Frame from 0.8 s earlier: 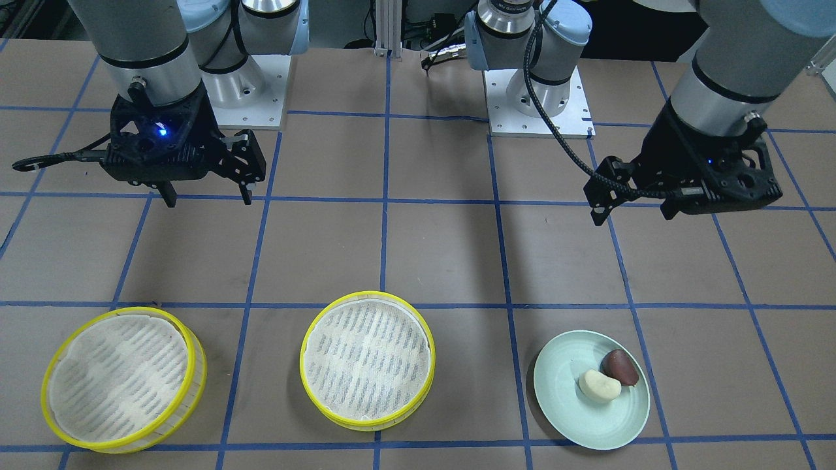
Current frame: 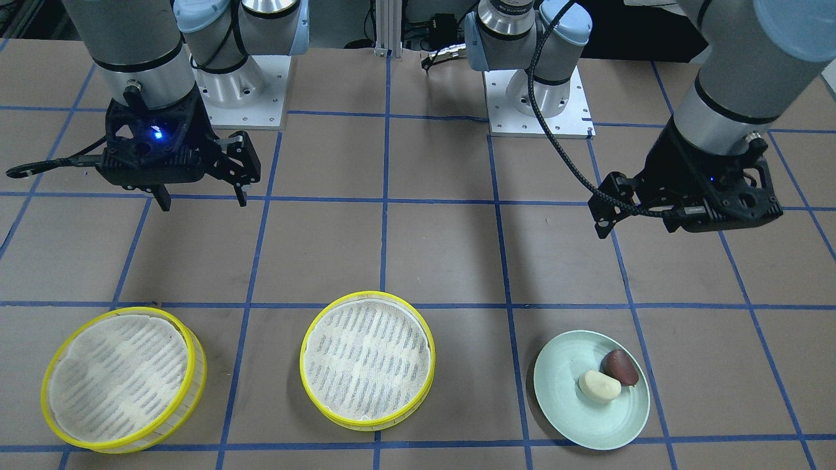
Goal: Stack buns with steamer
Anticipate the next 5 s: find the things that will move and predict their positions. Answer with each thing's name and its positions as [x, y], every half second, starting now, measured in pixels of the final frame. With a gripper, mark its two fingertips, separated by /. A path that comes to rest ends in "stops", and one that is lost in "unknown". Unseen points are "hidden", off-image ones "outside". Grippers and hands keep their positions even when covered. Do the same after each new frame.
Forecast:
yellow-rimmed steamer tray: [123, 379] [123, 379] [123, 379] [123, 379] [123, 379] [123, 379] [131, 376] [143, 372] [155, 368] [189, 366] [239, 362]
white bun: [600, 385] [600, 385] [600, 385] [600, 385] [598, 386] [573, 401] [526, 400] [467, 390] [408, 380] [395, 387] hidden
robot's left gripper: [664, 224]/[601, 230] [662, 316]/[604, 321] [653, 365]/[600, 363] [633, 382]/[589, 379] [611, 387]/[595, 386] [592, 398]/[586, 398] [486, 386]/[482, 386] [395, 351]/[390, 351] [402, 337]/[368, 343] [488, 355]/[436, 363] [588, 368]/[534, 371]
robot's right gripper: [242, 201]/[173, 206] [178, 216]/[107, 223] [123, 294]/[58, 304] [61, 349]/outside [68, 359]/[7, 365] [83, 371]/[32, 378] [64, 376]/[56, 377] [59, 375]/[53, 376] [84, 365]/[78, 365] [156, 354]/[150, 353] [254, 344]/[249, 342]

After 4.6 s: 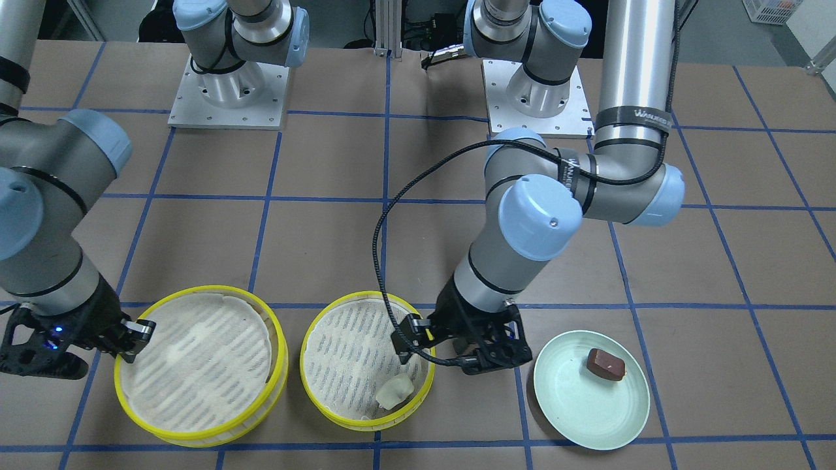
yellow-rimmed steamer tray: [201, 366] [255, 360] [309, 355] [363, 350] stops
brown bun: [605, 364] [605, 364] [605, 364] [605, 364] hidden hidden hidden hidden [375, 376] [373, 378] [369, 380]
robot's left gripper: [523, 360]/[470, 368] [602, 369]/[548, 371] [624, 372]/[572, 365] [629, 379]/[581, 367] [616, 379]/[580, 370] [607, 384]/[596, 383] [548, 379]/[539, 380] [432, 354]/[424, 355] [398, 342]/[381, 347] [435, 333]/[385, 343] [574, 309]/[515, 314]
robot's right gripper: [184, 351]/[178, 350] [277, 341]/[272, 339] [303, 337]/[299, 336] [306, 329]/[302, 328] [305, 325]/[300, 323] [313, 324]/[280, 318] [289, 237]/[222, 241] [265, 170]/[193, 177] [266, 171]/[195, 179] [257, 173]/[186, 180] [256, 174]/[186, 180]

